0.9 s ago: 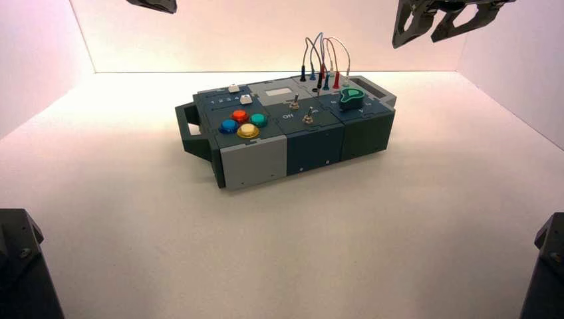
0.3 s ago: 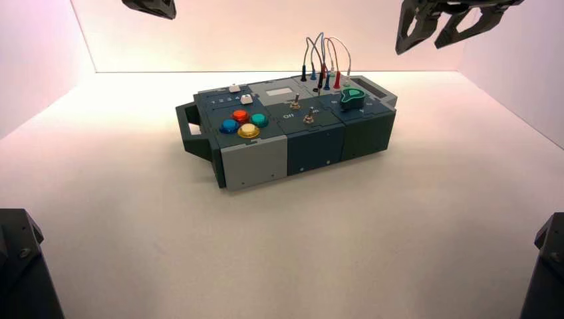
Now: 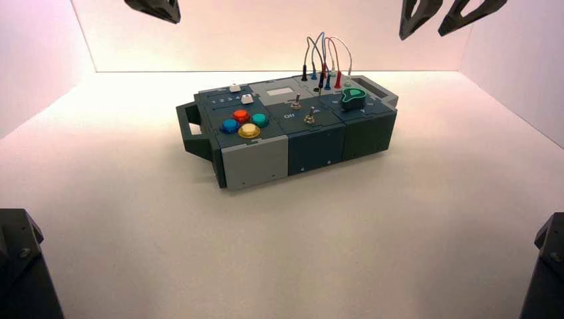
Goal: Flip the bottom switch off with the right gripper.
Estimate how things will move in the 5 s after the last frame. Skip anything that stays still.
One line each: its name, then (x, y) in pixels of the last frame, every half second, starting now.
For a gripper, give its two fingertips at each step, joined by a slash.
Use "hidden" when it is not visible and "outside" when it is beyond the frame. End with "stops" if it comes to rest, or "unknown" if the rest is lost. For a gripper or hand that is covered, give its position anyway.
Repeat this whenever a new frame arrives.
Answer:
robot's left gripper: outside (160, 29)/(160, 29) (172, 74)/(172, 74) (183, 87)/(183, 87) (189, 100)/(189, 100) stops
robot's right gripper: (392, 34)/(457, 29) (407, 23)/(434, 26) (412, 37)/(413, 37) (401, 58)/(401, 58) (381, 68)/(381, 68) (355, 82)/(356, 82) (346, 103)/(346, 103) (325, 109)/(325, 109) (313, 109)/(313, 109) (306, 111)/(306, 111) (308, 112)/(308, 112)

